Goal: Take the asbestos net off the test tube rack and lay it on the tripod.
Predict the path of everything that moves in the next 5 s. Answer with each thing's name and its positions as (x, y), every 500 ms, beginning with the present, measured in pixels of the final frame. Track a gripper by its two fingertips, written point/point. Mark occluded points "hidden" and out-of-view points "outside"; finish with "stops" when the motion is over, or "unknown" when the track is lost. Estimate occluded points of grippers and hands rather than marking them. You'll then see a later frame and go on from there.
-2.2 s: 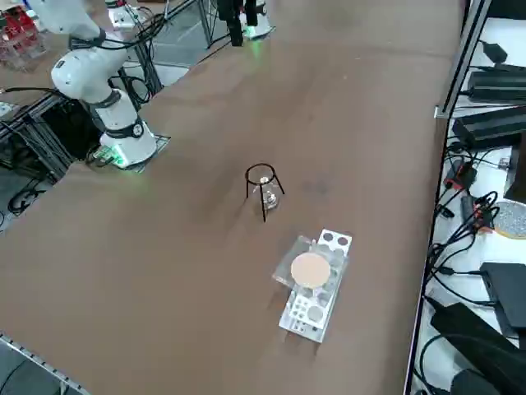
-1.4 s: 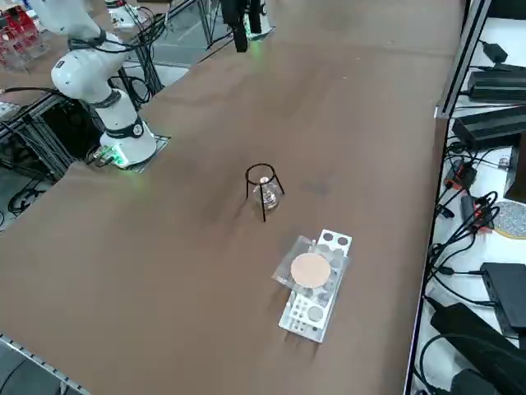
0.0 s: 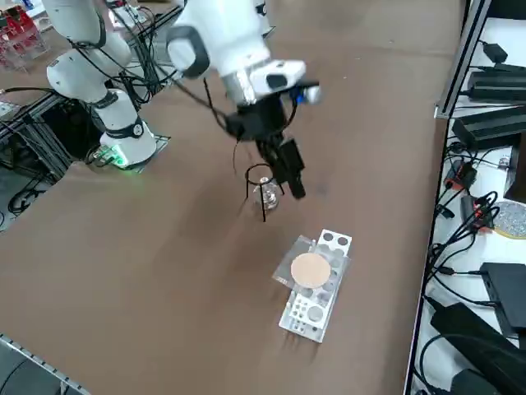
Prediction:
asbestos net (wire gauze with beige disc): (311, 270) (311, 270) (311, 270) (311, 270) (311, 270) (311, 270) (311, 271) (312, 271) (312, 272) (304, 266) (296, 260)
gripper: (299, 196)/(281, 183) (290, 221)/(270, 217) (290, 238)/(272, 239) (293, 248)/(277, 248) (299, 255)/(283, 255) (299, 261)/(285, 261) (298, 264)/(288, 263) (295, 264)/(293, 264) (295, 263)/(295, 263) (294, 261)/(294, 261) (285, 254)/(285, 254)

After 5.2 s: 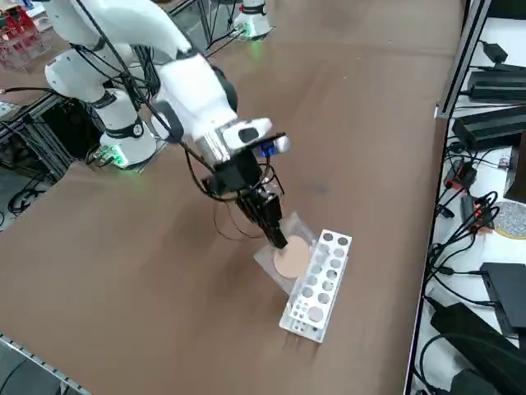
asbestos net (wire gauze with beige disc): (292, 257) (286, 221) (279, 186) (276, 161) (277, 146) (270, 148) (263, 155) (262, 160) (262, 166) (261, 169) (261, 171)
gripper: (279, 243)/(278, 243) (271, 210)/(270, 209) (268, 169)/(268, 169) (273, 129)/(273, 129) (277, 122)/(277, 122) (272, 133)/(272, 134) (266, 141)/(266, 142) (265, 150)/(265, 150) (264, 154)/(264, 155) (265, 158)/(265, 159) (264, 160)/(264, 160)

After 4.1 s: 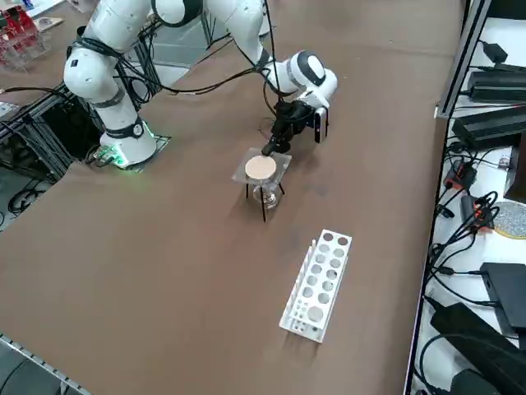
gripper: (265, 155)/(265, 156) (265, 159)/(265, 159) (264, 160)/(264, 160) (264, 159)/(264, 161) (264, 154)/(265, 165) (266, 145)/(269, 167) (284, 127)/(288, 146) (290, 93)/(296, 106) (278, 73)/(290, 74) (260, 74)/(278, 61) (249, 71)/(269, 52)

